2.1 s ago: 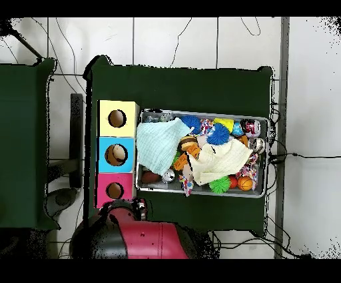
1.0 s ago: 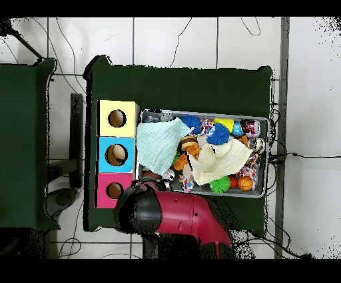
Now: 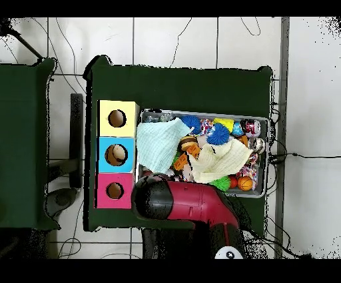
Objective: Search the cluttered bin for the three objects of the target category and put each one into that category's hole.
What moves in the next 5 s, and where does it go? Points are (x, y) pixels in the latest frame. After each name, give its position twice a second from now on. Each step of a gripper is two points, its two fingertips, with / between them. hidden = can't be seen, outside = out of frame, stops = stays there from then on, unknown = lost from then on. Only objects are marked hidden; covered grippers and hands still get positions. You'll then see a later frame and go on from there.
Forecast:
gripper: (160, 180)/(172, 179) (169, 180)/(181, 179) (177, 177)/(188, 177) (178, 174)/(189, 173) (179, 171)/(189, 170) (180, 169)/(191, 168) (182, 169)/(193, 168) (186, 168)/(196, 167) (189, 168)/(199, 167) (190, 166)/(200, 164) (190, 163)/(201, 162)

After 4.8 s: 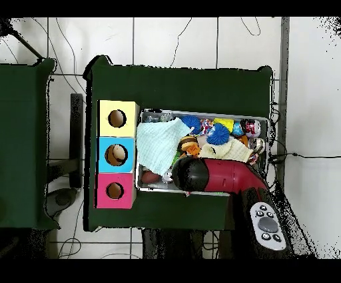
gripper: (190, 164)/(201, 163) (190, 163)/(200, 161) (185, 163)/(196, 162) (182, 163)/(192, 161) (180, 163)/(191, 161) (180, 163)/(190, 162) (180, 168)/(190, 167) (181, 180)/(192, 178) (183, 183)/(194, 181) (187, 183)/(187, 183) (187, 183)/(191, 182)

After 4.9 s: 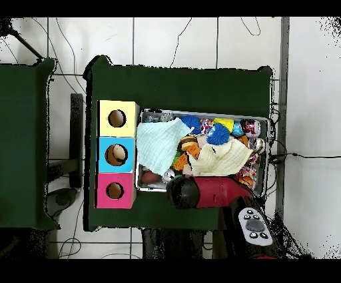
gripper: (188, 183)/(190, 182) (186, 182)/(196, 180) (188, 185)/(198, 183) (183, 186)/(193, 184) (183, 186)/(188, 185) (186, 185)/(186, 185) (187, 182)/(187, 182) (189, 177)/(192, 177) (185, 180)/(195, 178) (182, 183)/(192, 181) (178, 183)/(188, 180)

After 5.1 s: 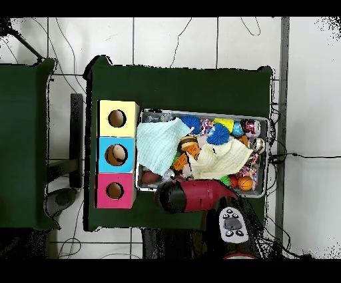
multicolored dotted bean bag: (186, 184) (186, 184) (186, 183) (186, 182) (186, 182) (186, 183) (187, 186) (191, 191) (184, 187) (177, 180) (170, 170)
gripper: (178, 183)/(188, 181) (179, 183)/(188, 181) (179, 185)/(188, 182) (180, 185)/(189, 182) (182, 184)/(190, 182) (188, 185)/(188, 185) (188, 190)/(188, 190) (191, 198)/(191, 198) (188, 197)/(188, 197) (178, 194)/(178, 194) (172, 184)/(172, 184)

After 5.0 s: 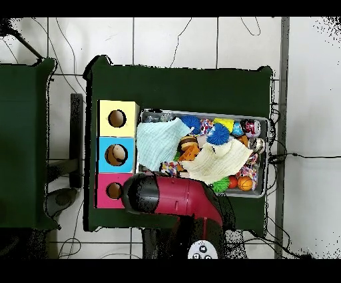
multicolored dotted bean bag: (168, 169) (152, 148) (147, 144) (145, 153) (141, 159) (137, 159) (131, 159) (127, 159) (127, 158) (125, 154) (122, 146)
gripper: (168, 180)/(168, 180) (151, 159)/(151, 159) (144, 153)/(144, 153) (143, 164)/(143, 164) (139, 170)/(139, 170) (134, 170)/(134, 170) (129, 170)/(129, 170) (124, 170)/(124, 170) (124, 169)/(124, 169) (123, 164)/(123, 164) (119, 155)/(119, 155)

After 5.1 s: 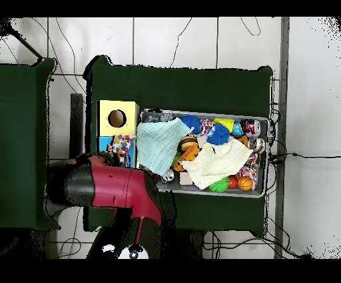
multicolored dotted bean bag: (121, 145) (116, 136) (115, 136) (115, 135) (115, 135) (115, 136) (109, 133) (103, 128) (104, 125) (109, 124) (112, 123)
gripper: (116, 152)/(116, 152) (113, 147)/(113, 147) (111, 147)/(111, 147) (111, 148)/(111, 148) (112, 149)/(112, 149) (111, 149)/(111, 149) (103, 142)/(103, 142) (99, 137)/(99, 137) (102, 136)/(102, 136) (106, 135)/(106, 135) (109, 135)/(109, 135)

